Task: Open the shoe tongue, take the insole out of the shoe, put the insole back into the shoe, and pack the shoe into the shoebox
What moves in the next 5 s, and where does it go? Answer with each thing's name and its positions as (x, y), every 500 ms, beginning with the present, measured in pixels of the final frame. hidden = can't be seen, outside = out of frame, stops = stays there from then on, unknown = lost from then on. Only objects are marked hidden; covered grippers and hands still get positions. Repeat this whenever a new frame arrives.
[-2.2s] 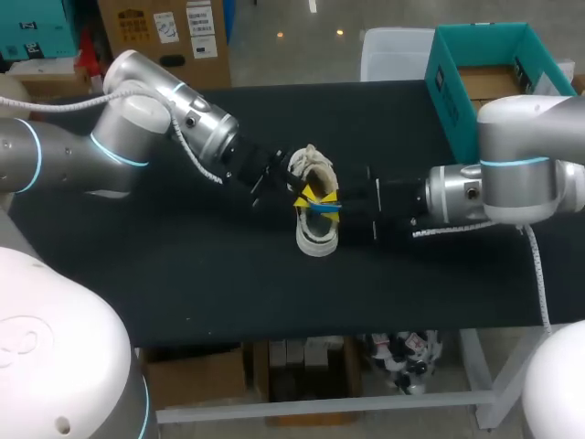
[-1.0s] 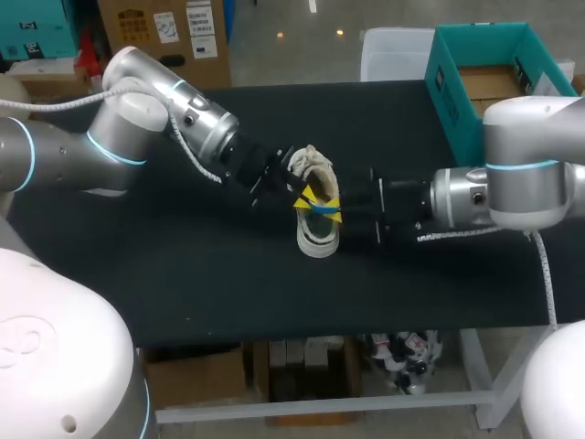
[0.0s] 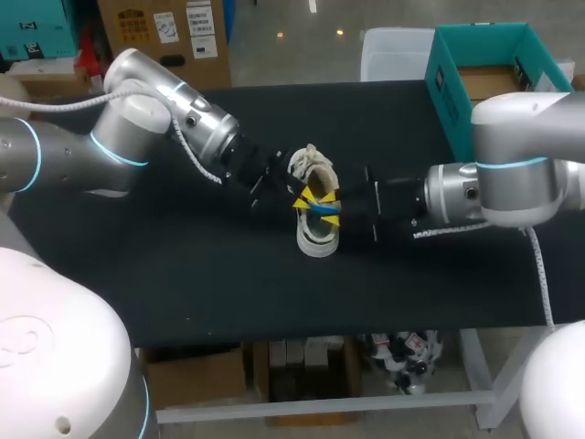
robot's left gripper: (310, 200) (310, 200) (308, 200) (296, 190) (273, 179) (241, 161) (220, 163) (201, 164) (185, 170) (181, 174) (180, 173)
robot's right gripper: (328, 212) (331, 214) (329, 213) (331, 218) (332, 230) (329, 235) (332, 218) (333, 214) (330, 223) (324, 232) (314, 215)

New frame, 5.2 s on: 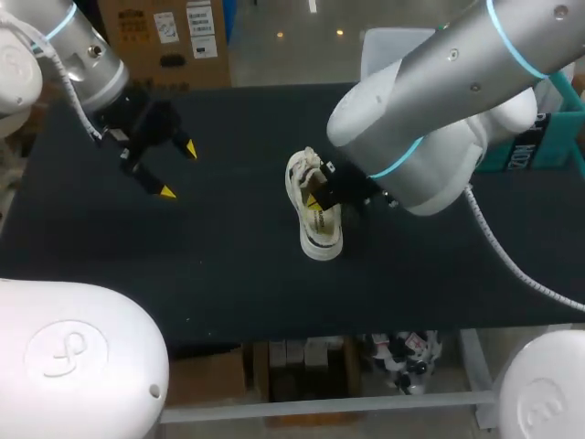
white sneaker: (315, 203) (315, 203) (315, 203) (315, 203) (315, 203) (315, 203) (315, 203) (315, 203) (315, 203) (315, 203) (326, 194)
white and blue insole: (316, 206) (316, 206) (316, 206) (316, 206) (316, 206) (316, 206) (316, 206) (316, 206) (316, 206) (316, 206) (327, 196)
robot's left gripper: (180, 171) (175, 169) (171, 172) (170, 176) (166, 176) (156, 167) (148, 164) (146, 161) (140, 160) (139, 165) (148, 158)
robot's right gripper: (315, 206) (321, 186) (327, 179) (334, 168) (349, 163) (355, 164) (348, 158) (340, 169) (342, 177) (338, 185) (342, 175)

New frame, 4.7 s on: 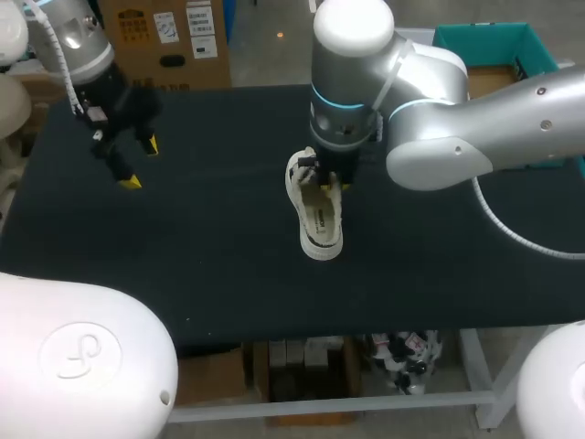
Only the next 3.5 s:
white sneaker: (315, 203) (333, 188) (351, 157) (369, 126) (390, 97) (427, 81) (464, 65) (486, 56)
white and blue insole: (316, 206) (334, 190) (352, 159) (370, 127) (391, 98) (428, 83) (465, 67) (487, 58)
robot's left gripper: (144, 163) (149, 154) stops
robot's right gripper: (338, 185) (346, 163) (367, 113) (397, 81) (414, 65) (446, 31) (495, 20) (512, 37)

